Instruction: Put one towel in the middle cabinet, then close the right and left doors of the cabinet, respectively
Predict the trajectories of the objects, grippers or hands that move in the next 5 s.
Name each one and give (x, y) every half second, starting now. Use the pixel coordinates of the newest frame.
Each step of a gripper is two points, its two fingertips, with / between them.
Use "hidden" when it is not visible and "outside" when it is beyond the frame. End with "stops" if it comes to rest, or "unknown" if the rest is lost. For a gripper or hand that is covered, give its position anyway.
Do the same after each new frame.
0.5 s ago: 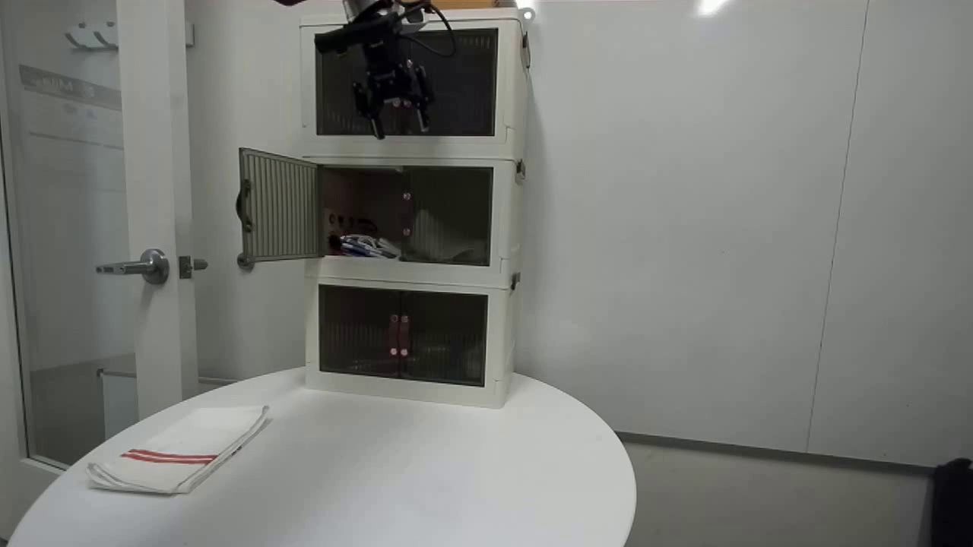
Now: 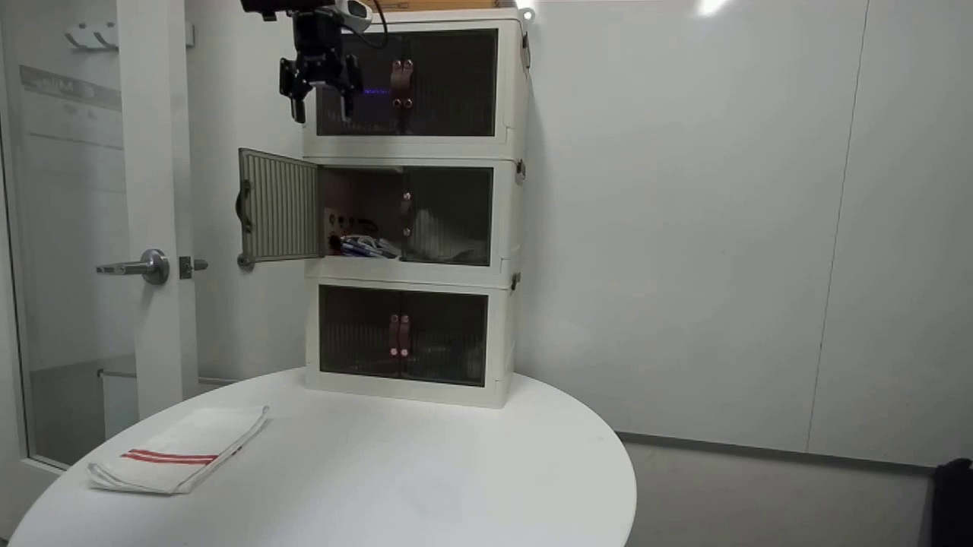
ribbed translucent cabinet door: (283, 208) (283, 208) (283, 208) (290, 208) (340, 212) (358, 213) stops
gripper: (350, 123)/(307, 126) (310, 141)/(274, 143) (287, 160)/(254, 161) (321, 172)/(288, 182) (384, 159)/(353, 182) (407, 145)/(380, 171) (407, 157)/(381, 179) (401, 179)/(374, 192) (394, 200)/(364, 211) (411, 224)/(379, 232) (407, 250)/(377, 252)

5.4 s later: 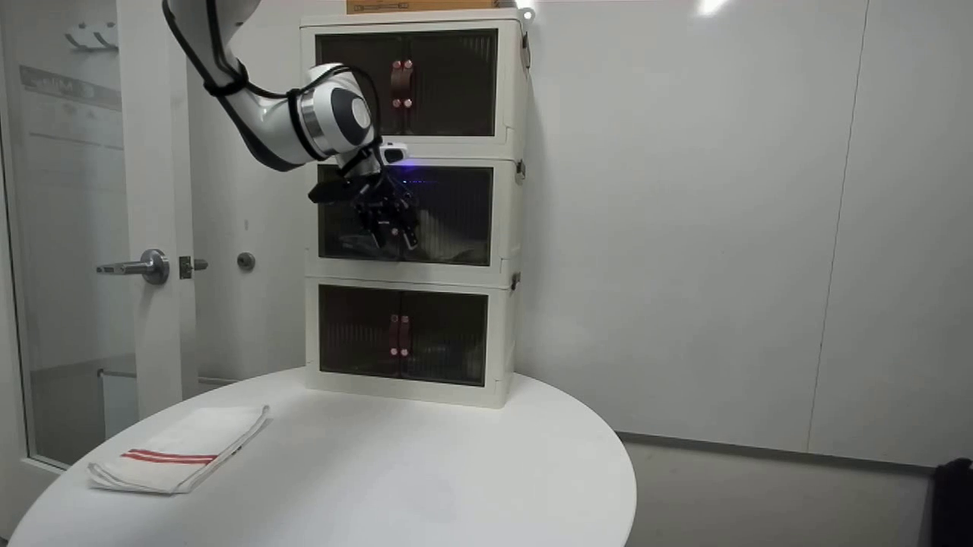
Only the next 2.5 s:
gripper: (414, 249)/(385, 248) (415, 245)/(388, 244) (414, 244)/(387, 244) (415, 221)/(383, 225) (386, 194)/(346, 189) (373, 181)/(323, 184)

